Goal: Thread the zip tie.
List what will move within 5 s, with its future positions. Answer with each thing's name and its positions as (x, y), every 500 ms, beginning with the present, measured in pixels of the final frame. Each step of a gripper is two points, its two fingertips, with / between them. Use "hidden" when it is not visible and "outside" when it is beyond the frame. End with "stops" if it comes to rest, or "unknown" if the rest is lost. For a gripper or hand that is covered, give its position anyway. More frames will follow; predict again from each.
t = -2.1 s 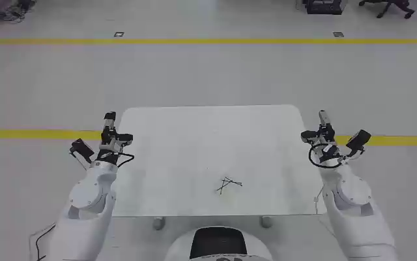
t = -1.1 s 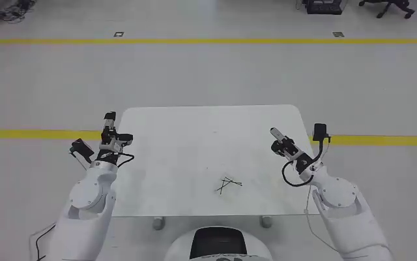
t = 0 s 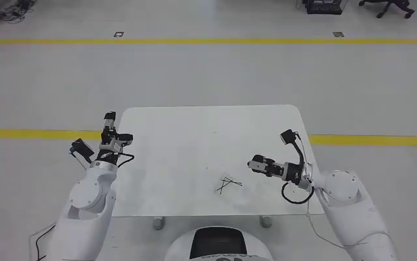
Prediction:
robot's right gripper: (249, 164)/(252, 162) (247, 168)/(251, 165) (233, 189)/(248, 173) (231, 194)/(247, 175) (235, 192)/(251, 164) (233, 193)/(248, 162) (227, 192)/(241, 160) (222, 193)/(232, 159) (222, 193)/(232, 159) (224, 193)/(234, 159) (227, 193)/(233, 159)

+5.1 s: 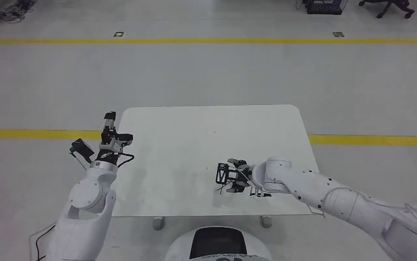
robot's right gripper: (227, 193)/(232, 159) (227, 193)/(231, 159) (226, 195)/(230, 160) (225, 196)/(229, 162) (226, 199)/(228, 165) (224, 193)/(226, 174) (224, 195)/(226, 177) (223, 193)/(225, 178) (222, 192)/(223, 179) (221, 190)/(222, 182) (221, 185)/(221, 185)

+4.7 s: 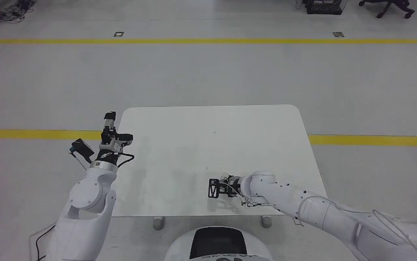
robot's right gripper: (221, 186)/(221, 185) (221, 185)/(221, 185) (222, 192)/(222, 181) (219, 190)/(219, 181) (218, 185)/(218, 185) (219, 184)/(219, 184) (218, 189)/(218, 181) (215, 187)/(215, 182) (213, 187)/(213, 180) stops

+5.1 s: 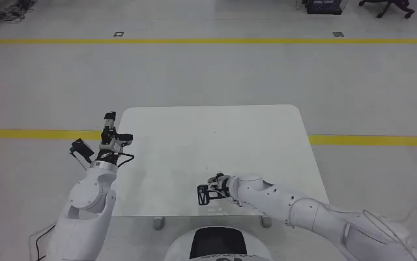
robot's right gripper: (212, 186)/(211, 179) (212, 182)/(212, 182) (221, 183)/(221, 183) (224, 188)/(224, 182) (222, 186)/(222, 182) (223, 186)/(223, 181) (223, 183)/(223, 183) (220, 182)/(220, 181) (220, 186)/(220, 176) (221, 180)/(221, 179) (219, 180)/(219, 180)

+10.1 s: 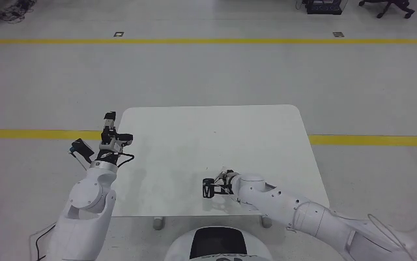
black zip tie: (220, 179) (220, 179) (220, 179) (220, 179) (220, 179) (224, 181) (226, 183) stops
black zip tie: (218, 176) (218, 176) (218, 176) (218, 176) (218, 176) (228, 186) (232, 190) (233, 191) (233, 191) (235, 188) (233, 187)
robot's right gripper: (223, 178)/(223, 178) (228, 178)/(230, 167) (234, 174)/(236, 167) (232, 177)/(236, 167) (231, 174)/(233, 168) (232, 173)/(232, 172) (233, 174)/(233, 173) (231, 182)/(236, 164) (228, 196)/(234, 165) (229, 192)/(233, 173) (227, 189)/(231, 170)

